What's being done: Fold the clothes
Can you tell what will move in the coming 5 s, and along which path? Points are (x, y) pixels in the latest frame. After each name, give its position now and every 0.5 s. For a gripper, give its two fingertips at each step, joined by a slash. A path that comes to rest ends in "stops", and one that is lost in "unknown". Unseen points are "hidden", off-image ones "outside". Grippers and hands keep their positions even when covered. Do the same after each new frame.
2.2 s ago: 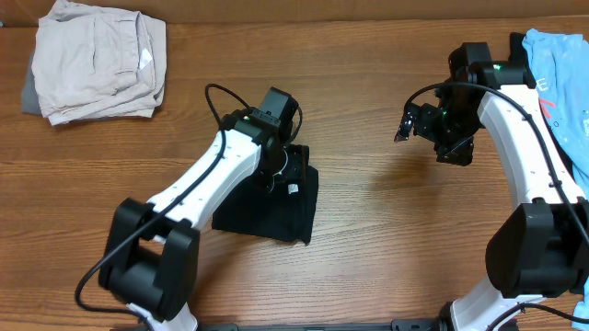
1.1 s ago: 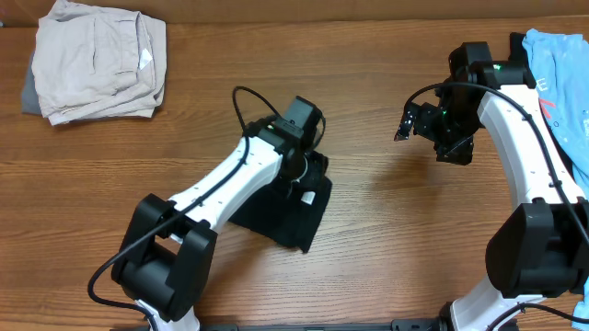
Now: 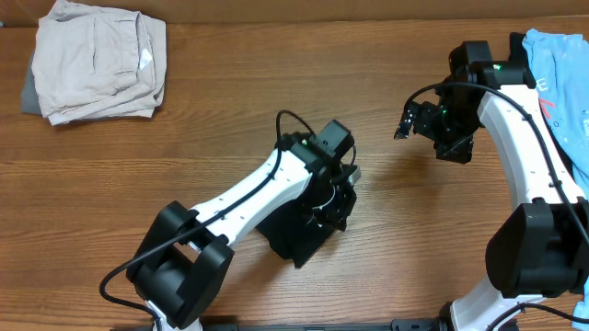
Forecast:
black folded garment with white label: (299, 211) (298, 210) (301, 211) (300, 210) (300, 209) (300, 208) (305, 211) (322, 220) (332, 213) (265, 143) (216, 88)
robot's left gripper: (342, 226)/(342, 226) (320, 174)/(323, 174) (338, 204)/(338, 204) (320, 182)/(339, 183) (240, 131)/(276, 129) (259, 167)/(286, 164) (276, 184)/(299, 181) (301, 196)/(308, 197) (307, 185)/(307, 185) (226, 143)/(227, 143) (187, 91)/(187, 91)

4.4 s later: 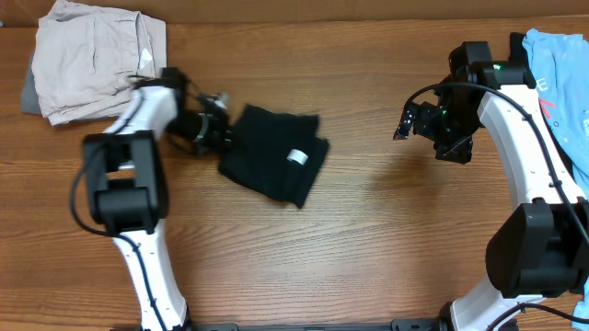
black folded garment with white label: (274, 154) (226, 99) (180, 53) (147, 41) (128, 45) (109, 48) (96, 54) (91, 56) stops
robot's left gripper: (240, 145)/(241, 145) (194, 106)/(195, 105) (158, 38)/(159, 38) (117, 40)/(118, 39) (87, 46)/(87, 46) (66, 55)/(67, 55) (47, 71)/(55, 67) (20, 81)/(51, 65) (37, 64)/(37, 64) (62, 92)/(62, 92) (26, 47)/(41, 37)
robot's right gripper: (395, 140)/(436, 157) (395, 138)/(436, 155) (396, 144)/(437, 161) (399, 151)/(441, 168) (399, 152)/(441, 169) (399, 155)/(442, 172) (399, 158)/(442, 175) (399, 157)/(442, 174) (399, 155)/(442, 172) (399, 154)/(442, 171) (401, 146)/(444, 165)

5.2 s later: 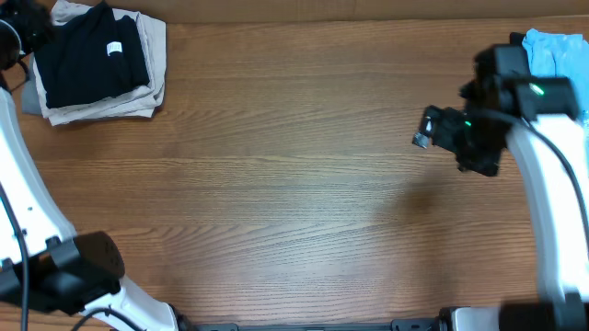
robot's left gripper: (22, 33)/(51, 13) (96, 47)/(129, 17) (96, 47)/(129, 17) (96, 47)/(130, 17) (97, 47)/(130, 17) (97, 47)/(130, 17) (97, 47)/(130, 17) (97, 47)/(130, 17) (97, 47)/(130, 17) (104, 61)/(142, 33) (135, 155)/(184, 139)
robot's right gripper: (414, 144)/(460, 164) (431, 206)/(484, 221) (441, 217)/(494, 231) (445, 199)/(498, 211) (420, 181)/(464, 182) (405, 190)/(448, 184) stops

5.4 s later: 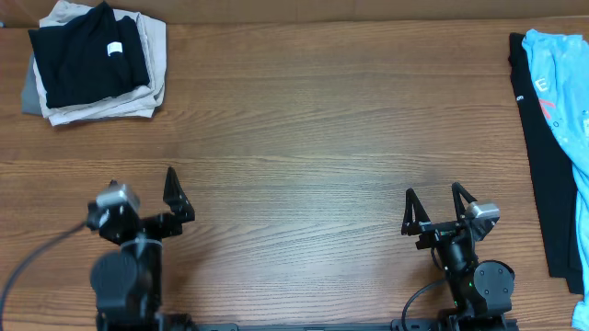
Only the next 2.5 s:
robot's left gripper: (117, 183)/(168, 168) (121, 195)/(169, 182) (134, 202)/(181, 190) stops

